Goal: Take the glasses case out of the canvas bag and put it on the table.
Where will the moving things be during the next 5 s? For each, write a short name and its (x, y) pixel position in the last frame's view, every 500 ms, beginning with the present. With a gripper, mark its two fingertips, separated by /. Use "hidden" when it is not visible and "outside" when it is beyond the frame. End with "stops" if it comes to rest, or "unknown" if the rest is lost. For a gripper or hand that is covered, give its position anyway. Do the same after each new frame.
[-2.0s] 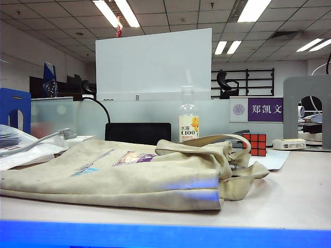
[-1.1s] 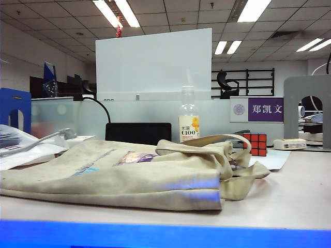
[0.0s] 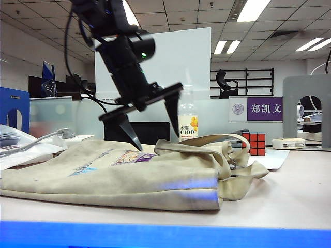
beige canvas bag: (133, 173) (135, 173) (146, 160) (142, 138) (135, 128) (124, 132) (111, 142) (103, 132) (98, 125) (133, 124) (187, 124)
robot's left gripper: (144, 153)/(182, 139) (182, 164)/(183, 164) (179, 10)/(181, 8) outside outside outside outside outside outside (85, 8)/(87, 6) outside
robot's right gripper: outside outside outside (294, 75)/(294, 78) (171, 123)/(172, 125) (137, 115)/(143, 121) (95, 148)/(129, 164) (108, 144)/(145, 152) (118, 165)/(138, 168) (143, 116)/(181, 123) (170, 80)/(204, 89)

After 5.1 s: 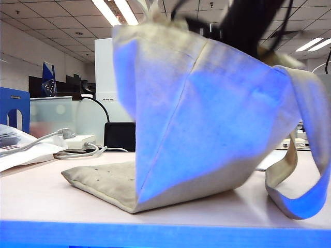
beige canvas bag: (192, 124) (170, 138) (149, 131) (136, 129) (131, 136) (120, 143) (114, 132) (125, 105) (133, 123) (112, 148) (97, 118)
blue glasses case: hidden hidden hidden hidden hidden hidden hidden hidden hidden (236, 42) (296, 106)
robot's left gripper: outside outside outside outside outside outside outside outside (95, 45)/(97, 45) (28, 74)/(30, 73) outside
robot's right gripper: (170, 95)/(204, 103) (140, 158)/(179, 160) (105, 162)/(144, 173) (139, 70)/(163, 80) (124, 130)/(155, 138) (117, 166)/(158, 166) (111, 175)/(139, 176) (124, 99)/(153, 105) outside/(174, 24) (243, 1)/(271, 8) (277, 148)/(309, 151)

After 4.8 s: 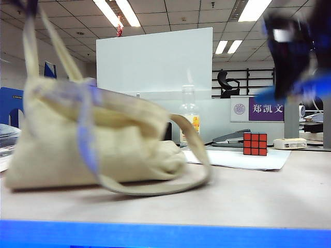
beige canvas bag: (90, 137) (105, 94) (119, 51) (119, 82) (118, 142) (117, 144) (105, 140) (97, 138) (95, 141) stops
blue glasses case: (299, 90) (293, 124) (287, 158) (285, 171) stops
robot's left gripper: (33, 18)/(36, 18) outside outside (88, 6)/outside (65, 61)/(97, 45) (52, 80)/(94, 68) outside (1, 86)/(32, 89) outside/(1, 19) outside outside
robot's right gripper: (277, 95)/(305, 94) (247, 133)/(288, 146) outside outside outside outside outside outside outside outside outside

